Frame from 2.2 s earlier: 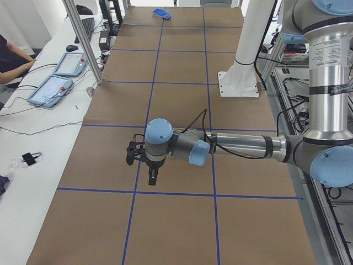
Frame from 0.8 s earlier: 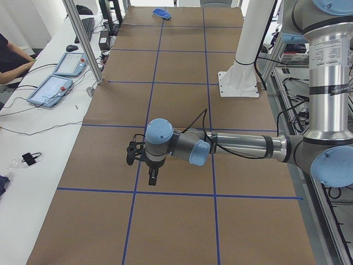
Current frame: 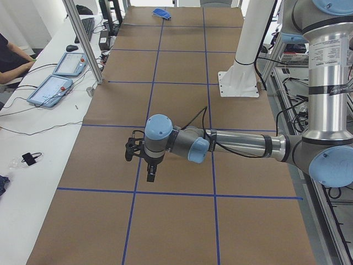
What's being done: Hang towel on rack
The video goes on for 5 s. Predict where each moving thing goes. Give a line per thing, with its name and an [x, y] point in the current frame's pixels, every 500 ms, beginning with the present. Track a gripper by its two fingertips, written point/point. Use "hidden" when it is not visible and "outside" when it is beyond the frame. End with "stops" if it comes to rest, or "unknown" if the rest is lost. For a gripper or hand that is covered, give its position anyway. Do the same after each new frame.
robot's right gripper: [174, 4]/[175, 0] [174, 6]/[175, 2] [168, 10]/[170, 5] [168, 12]/[171, 7] [167, 15]/[169, 10] [168, 17]/[170, 12] [169, 18]/[172, 12] [170, 17]/[172, 12] [170, 16]/[171, 15] [168, 14]/[168, 14] [160, 7]/[160, 7]

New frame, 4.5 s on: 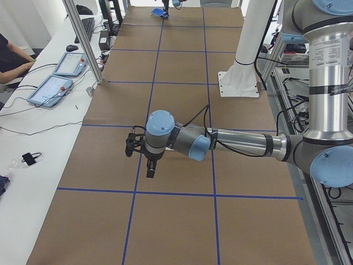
blue and gray towel: [160, 13] [157, 13] [153, 12] [154, 17] [154, 21] [158, 28] [163, 36] [165, 41] [166, 44] stops
robot's left gripper: [149, 174]/[152, 155] [149, 174]/[152, 155] [148, 171]/[150, 153] [137, 150]/[138, 132] [134, 110]/[132, 95] [141, 85]/[137, 71] [150, 68]/[143, 56] [156, 61]/[149, 50] [161, 57]/[153, 46] [165, 57]/[158, 46] [167, 56]/[162, 48]
robot's right gripper: [167, 14]/[167, 14] [160, 7]/[160, 7] outside outside [155, 3]/[156, 3] [158, 9]/[158, 9] [165, 20]/[165, 20] [168, 27]/[168, 27] stops

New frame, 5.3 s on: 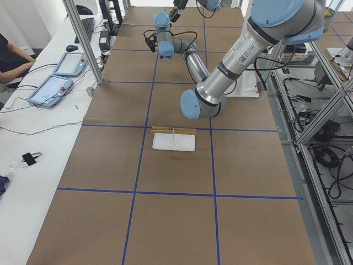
blue and gray towel: [166, 45] [166, 45] [163, 54] [161, 63] [159, 74] [161, 87] [167, 103] [173, 119] [174, 127] [174, 132] [173, 135]
robot's left gripper: [165, 52]/[164, 51] [162, 51]/[162, 51] [155, 50]/[154, 50] [152, 51]/[152, 51] [151, 56]/[151, 56] [159, 71]/[159, 71] [165, 91]/[165, 91] [168, 113]/[168, 113] [167, 133]/[167, 133] [164, 145]/[164, 144] [159, 159]/[158, 147]
robot's right gripper: [169, 29]/[169, 29] [170, 28]/[169, 28] [173, 29]/[172, 29] [169, 26]/[167, 22] [159, 16]/[157, 10] [159, 9]/[159, 4] [162, 6]/outside stops

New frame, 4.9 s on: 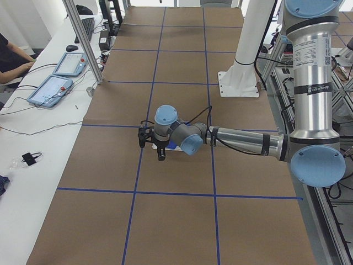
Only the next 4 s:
robot's left gripper: [160, 156]/[159, 146] [156, 167]/[155, 151] [142, 174]/[145, 157] [141, 182]/[146, 165] [145, 190]/[149, 171] stops
robot's right gripper: [161, 3]/outside [164, 4]/outside [166, 5]/[167, 0] stops

